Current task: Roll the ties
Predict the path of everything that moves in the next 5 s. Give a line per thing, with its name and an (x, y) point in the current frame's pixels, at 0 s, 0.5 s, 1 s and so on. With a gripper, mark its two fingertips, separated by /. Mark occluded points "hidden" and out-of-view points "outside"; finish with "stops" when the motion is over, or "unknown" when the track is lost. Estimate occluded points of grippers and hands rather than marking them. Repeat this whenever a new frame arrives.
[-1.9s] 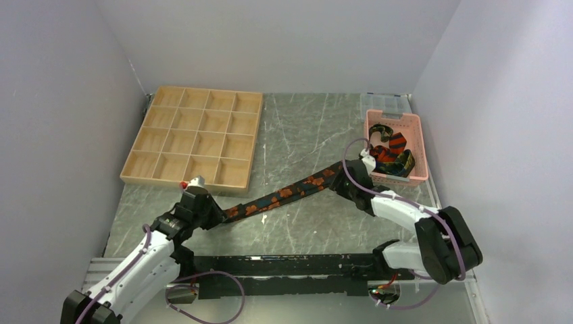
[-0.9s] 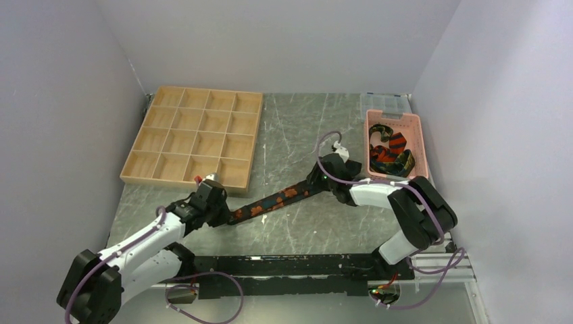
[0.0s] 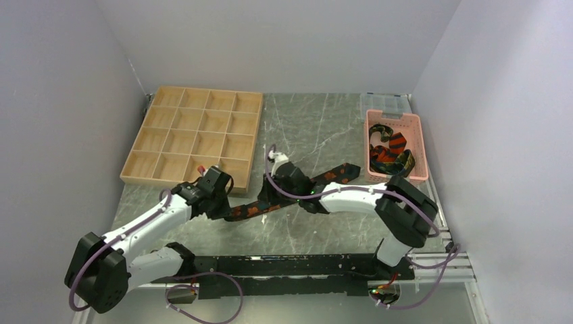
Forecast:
robot's left gripper: (227, 215)/(229, 214) (226, 216)/(228, 215) (228, 213)/(231, 212) (232, 209)/(235, 209) (240, 209)/(243, 208) (238, 207)/(241, 206) (239, 206)/(241, 206) (241, 204)/(244, 203) (242, 204)/(245, 203) (243, 204)/(245, 203) (249, 202)/(251, 202)
robot's right gripper: (259, 197)/(262, 196) (246, 209)/(248, 208) (245, 212)/(246, 211) (244, 210)/(246, 210) (246, 211)/(247, 210) (257, 206)/(259, 205) (251, 207)/(253, 207) (253, 212)/(255, 212) (255, 200)/(257, 199) (252, 206)/(254, 206) (249, 207)/(250, 206)

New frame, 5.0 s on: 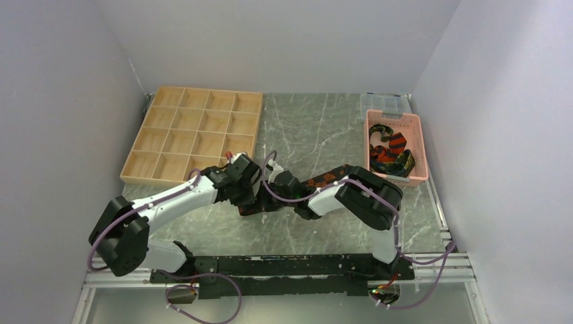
robot's left gripper: (249, 202)/(252, 202) (255, 200)/(258, 200) (261, 199)/(264, 199) (263, 202)/(271, 201) (262, 204)/(274, 203) (256, 203)/(270, 201) (233, 212)/(252, 208) (239, 208)/(254, 201) (241, 207)/(254, 200) (245, 208)/(256, 202) (248, 209)/(256, 204)
robot's right gripper: (249, 206)/(250, 206) (256, 207)/(258, 207) (272, 203)/(275, 203) (290, 202)/(293, 202) (291, 203)/(296, 203) (277, 201)/(289, 198) (269, 203)/(281, 201) (269, 202)/(277, 201) (266, 199)/(276, 197) stops

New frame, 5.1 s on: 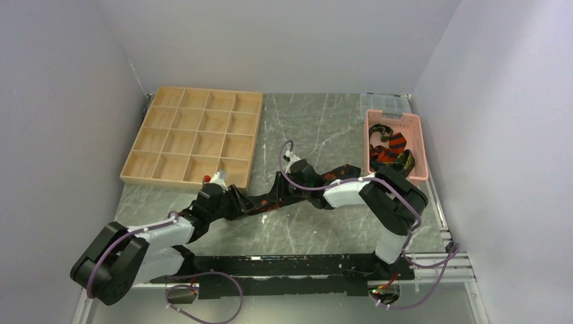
robot's left gripper: (250, 208)/(256, 205) (250, 207)/(251, 206) (242, 209)/(243, 208) (242, 202)/(243, 201) (230, 209)/(242, 202) (227, 212)/(239, 205) (218, 212)/(230, 204) (215, 216)/(228, 207) (227, 205)/(239, 196) stops
robot's right gripper: (267, 198)/(272, 198) (263, 199)/(268, 199) (258, 198)/(264, 197) (259, 208)/(265, 206) (253, 206)/(258, 205) (250, 202)/(256, 201) (242, 216)/(247, 214) (240, 207)/(245, 204) (263, 196)/(269, 194) (256, 188)/(266, 187) (252, 192)/(261, 191)

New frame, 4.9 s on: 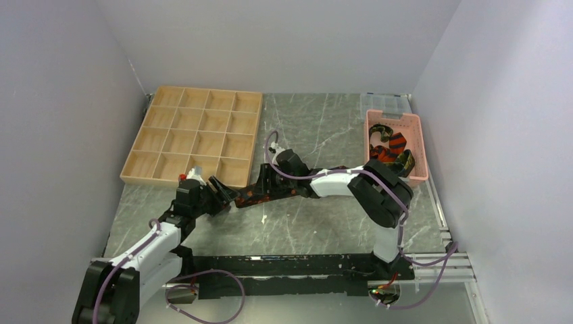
robot's left gripper: (228, 202)/(239, 193) (229, 202)/(239, 194) (229, 204)/(240, 195) (230, 205)/(240, 197) (234, 203)/(241, 197) (236, 202)/(239, 200) (236, 202)/(237, 201) (235, 203)/(236, 202) (233, 202)/(234, 201) (244, 196)/(245, 195) (253, 192)/(254, 191)

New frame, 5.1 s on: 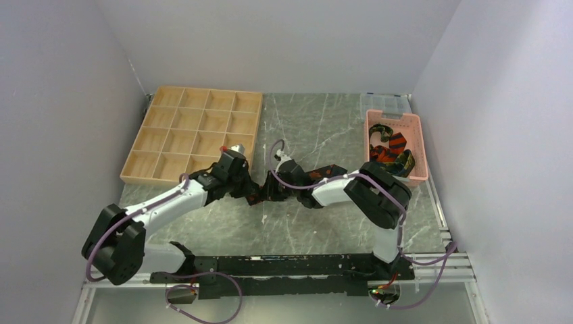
dark tie with orange flowers: (297, 183) (298, 183) (299, 183) (299, 183) (299, 183) (299, 183) (298, 183) (296, 183) (290, 184) (280, 184) (280, 183)
robot's left gripper: (254, 191)/(256, 191) (259, 189)/(260, 189) (268, 190)/(269, 190) (268, 190)/(280, 189) (263, 184)/(280, 182) (244, 208)/(260, 204) (243, 199)/(257, 194) (255, 193)/(260, 192) (254, 200)/(255, 200) (238, 206)/(240, 205) (229, 207)/(240, 199)
robot's right gripper: (258, 196)/(261, 196) (279, 186)/(283, 186) (291, 190)/(295, 190) (291, 189)/(296, 190) (284, 188)/(296, 189) (271, 189)/(281, 188) (271, 190)/(279, 190) (271, 191)/(279, 190) (268, 195)/(276, 194) (255, 197)/(263, 196) (259, 196)/(267, 193)

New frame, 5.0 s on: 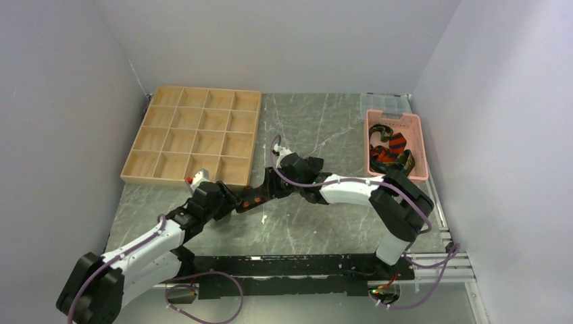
robot's left gripper: (229, 207)/(240, 198) (222, 211)/(235, 202) (220, 214)/(233, 206) (223, 212)/(235, 205) (243, 217)/(243, 217) (241, 204)/(241, 204) (236, 205)/(236, 205) (235, 206)/(235, 206) (225, 202)/(238, 194) (221, 201)/(231, 188) (226, 201)/(237, 189)
robot's right gripper: (259, 194)/(268, 192) (260, 212)/(262, 211) (251, 200)/(253, 199) (260, 205)/(263, 204) (258, 203)/(261, 202) (259, 202)/(262, 201) (260, 201)/(263, 200) (260, 204)/(263, 203) (256, 186)/(267, 184) (250, 190)/(260, 189) (253, 191)/(261, 190)

